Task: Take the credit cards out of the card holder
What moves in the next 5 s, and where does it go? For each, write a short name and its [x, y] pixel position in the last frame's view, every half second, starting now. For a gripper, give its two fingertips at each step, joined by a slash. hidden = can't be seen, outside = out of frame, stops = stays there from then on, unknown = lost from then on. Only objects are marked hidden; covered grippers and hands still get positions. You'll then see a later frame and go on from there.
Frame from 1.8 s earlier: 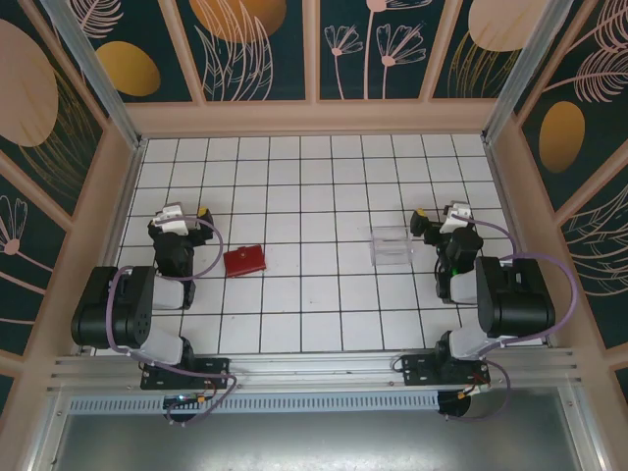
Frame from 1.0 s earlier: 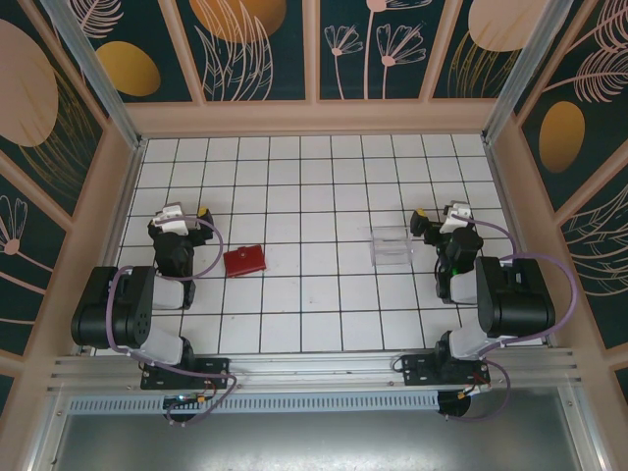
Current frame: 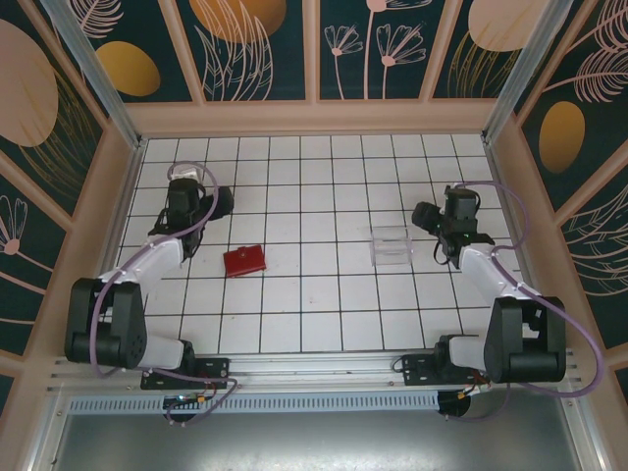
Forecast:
red card holder: [244, 261] [244, 261] [244, 261] [244, 261] [246, 262] [250, 263] [254, 265] [271, 268] [278, 270] [281, 271] [294, 270]
clear plastic tray: [391, 245] [391, 245] [386, 243] [364, 229] [338, 211] [329, 210] [321, 210] stops
robot's left gripper: [194, 201]/[223, 193] [210, 231]/[238, 223] [210, 234]/[237, 226] [210, 235]/[237, 226] [218, 248]/[241, 240] [227, 255]/[248, 248] [236, 257]/[256, 252] [253, 271]/[276, 267] [249, 268]/[275, 265] [263, 272]/[284, 271] [281, 277]/[300, 275]
robot's right gripper: [421, 211]/[441, 219] [410, 228]/[422, 231] [402, 231]/[409, 232] [388, 221]/[389, 221] [344, 192]/[344, 192] [338, 196]/[339, 196] [337, 200]/[346, 200] [344, 204]/[355, 205] [343, 225]/[356, 227] [337, 244]/[349, 245] [329, 251]/[340, 253]

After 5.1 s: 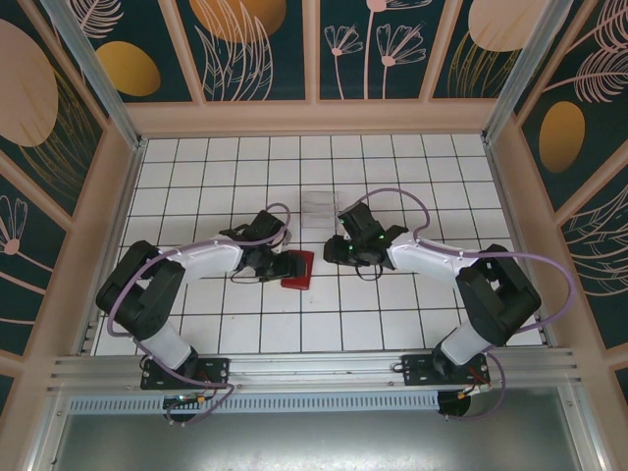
red card holder: [297, 270] [314, 266] [315, 265] [315, 265] [319, 266] [325, 271] [327, 274] stops
robot's left gripper: [283, 276]/[303, 274] [300, 275]/[318, 274] [296, 264]/[314, 264] [293, 263]/[310, 264] [302, 246]/[318, 252] [308, 249]/[316, 264] [315, 268]/[318, 281] [326, 265]/[328, 277] [325, 269]/[327, 280] [325, 271]/[326, 276] [325, 270]/[325, 274]
robot's right gripper: [328, 254]/[339, 255] [328, 257]/[338, 259] [324, 260]/[335, 262] [322, 263]/[330, 266] [329, 263]/[331, 264] [336, 268]/[338, 269] stops

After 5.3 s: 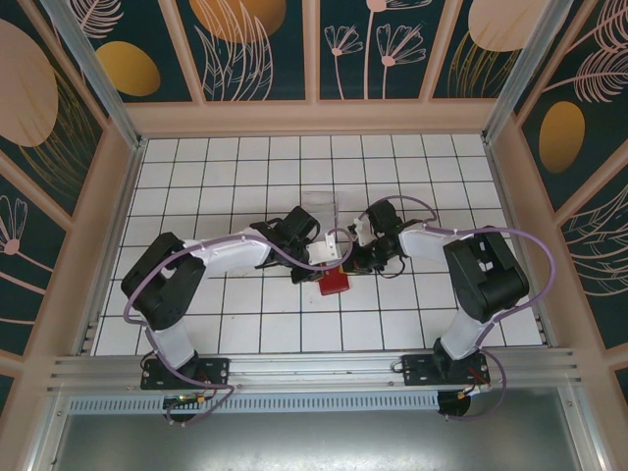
robot's left gripper: [320, 271]/[321, 274] [313, 265]/[316, 276] [315, 242]/[326, 249] [305, 253]/[322, 255] [318, 263]/[332, 265] [310, 275]/[318, 276] [311, 272]/[318, 273] [307, 274]/[308, 274] [302, 282]/[303, 282] stops
robot's right gripper: [342, 270]/[343, 270] [344, 269]/[349, 270] [348, 263]/[355, 264] [356, 258]/[365, 260] [359, 257]/[368, 258] [360, 258]/[369, 259] [356, 263]/[366, 264] [345, 263]/[361, 264] [323, 270]/[352, 267] [317, 273]/[349, 268] [316, 274]/[348, 269]

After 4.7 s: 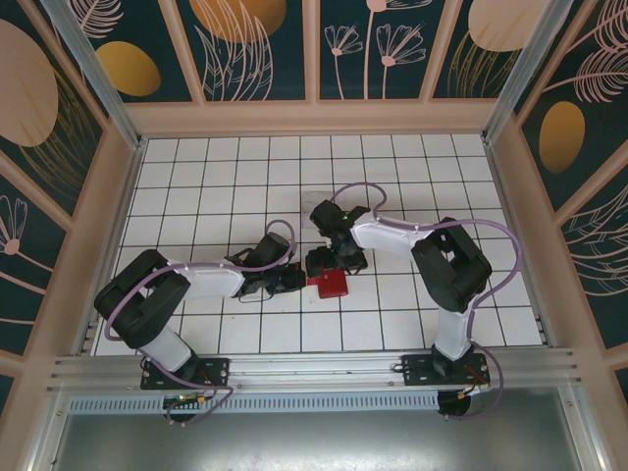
red card holder: [331, 278] [331, 278] [332, 278] [333, 278] [318, 277] stops
black credit card: hidden hidden hidden hidden [317, 276] [307, 274] stops
robot's left gripper: [303, 282]/[304, 282] [303, 282]/[304, 282] [303, 282]/[304, 282] [303, 282]/[303, 281] [286, 274]/[287, 274] [274, 275]/[275, 275] [268, 274]/[274, 274] [266, 259]/[277, 257] [286, 254]/[291, 253] [296, 265]/[297, 265] [294, 269]/[295, 269]
robot's right gripper: [317, 274]/[348, 269] [317, 274]/[349, 269] [320, 272]/[351, 267] [324, 269]/[356, 264] [328, 266]/[355, 262] [335, 266]/[354, 264] [340, 274]/[360, 271] [339, 273]/[362, 270] [329, 258]/[351, 256] [318, 263]/[324, 264] [320, 276]/[325, 277]

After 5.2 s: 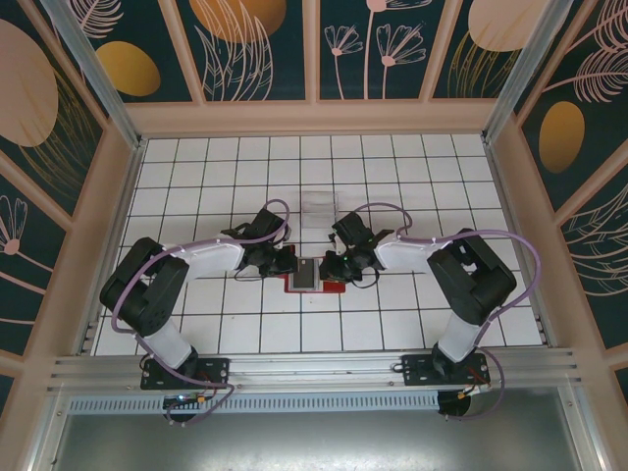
robot's right gripper: [323, 277]/[327, 278] [323, 275]/[327, 276] [315, 266]/[323, 267] [309, 266]/[315, 268] [306, 268]/[313, 269] [305, 268]/[311, 269] [307, 268]/[314, 269] [309, 268]/[317, 268] stops

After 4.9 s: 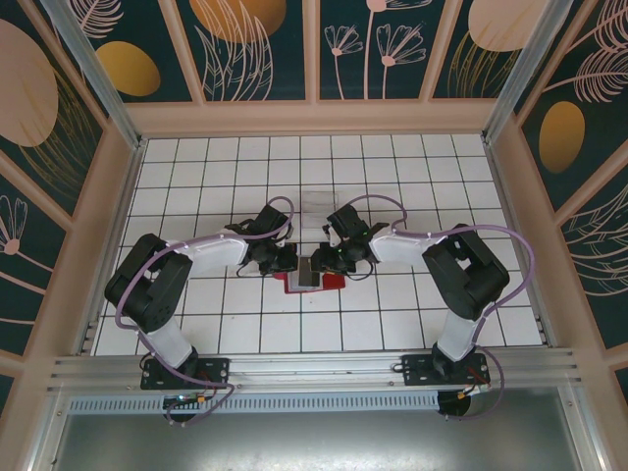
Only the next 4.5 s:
black credit card: [309, 272] [309, 272] [309, 272] [307, 272] [313, 271] [324, 268] [330, 255] [328, 229] [328, 217] [322, 209]
robot's left gripper: [293, 267]/[294, 267] [293, 268]/[294, 268] [293, 268]/[294, 268] [292, 268]/[292, 268] [291, 268]/[292, 268] [291, 268]/[291, 268] [290, 255]/[293, 255] [286, 255]/[289, 255] [284, 263]/[287, 262] [279, 264]/[283, 263]
robot's right gripper: [314, 268]/[322, 269] [314, 269]/[321, 271] [315, 269]/[318, 270] [316, 269]/[317, 269] [323, 269]/[323, 269] [332, 266]/[332, 266] [336, 248]/[336, 248] [333, 227]/[333, 226] [334, 210]/[334, 210] [325, 199]/[325, 198]

